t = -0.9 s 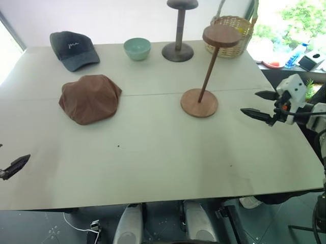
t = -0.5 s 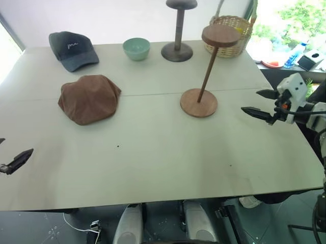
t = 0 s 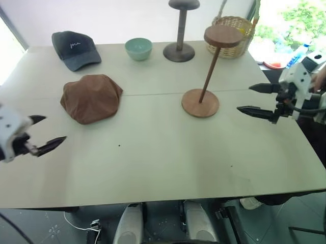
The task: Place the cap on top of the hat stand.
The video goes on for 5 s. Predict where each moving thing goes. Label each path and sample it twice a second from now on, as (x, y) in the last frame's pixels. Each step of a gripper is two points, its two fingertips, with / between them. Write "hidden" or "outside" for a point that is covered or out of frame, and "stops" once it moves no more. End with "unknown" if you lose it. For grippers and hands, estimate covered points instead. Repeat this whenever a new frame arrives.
brown flat cap: (90, 99) (90, 99) (92, 97) (95, 94) (116, 25) (217, 3) (237, 34) (226, 50) (222, 52) (221, 52) (218, 48)
left gripper: (47, 117)/(67, 137) (88, 110)/(95, 133) (92, 103)/(97, 118) (96, 96)/(100, 103) (106, 23)/(110, 30) outside (226, 40)/(225, 45) (221, 31)/(218, 61) (173, 45)/(176, 76) (131, 54)/(131, 73) (123, 50)/(123, 67)
right gripper: (249, 88)/(236, 108) (225, 101)/(221, 133) (228, 93)/(221, 124) (231, 85)/(222, 115) (273, 60)/(257, 89) (316, 36)/(294, 64) (325, 31)/(301, 57) (314, 38)/(291, 67) (271, 62)/(250, 94) (231, 58)/(209, 92) (213, 47)/(204, 70)

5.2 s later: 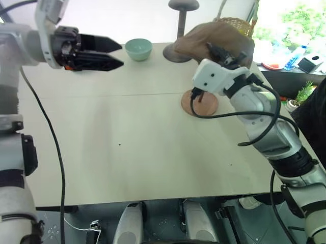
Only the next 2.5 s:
brown flat cap: (216, 47) (210, 34) (215, 44) (218, 56) (214, 59) (214, 59)
left gripper: (122, 47)/(124, 64) (113, 33)/(117, 48) (106, 22)/(112, 37) (102, 14)/(108, 28) (101, 13)/(108, 26) (79, 29)/(88, 46)
right gripper: (207, 43)/(205, 59) (211, 27)/(213, 35) (220, 47)/(223, 57) (229, 68)/(230, 85) (238, 75)/(226, 108) (303, 40)/(290, 68)

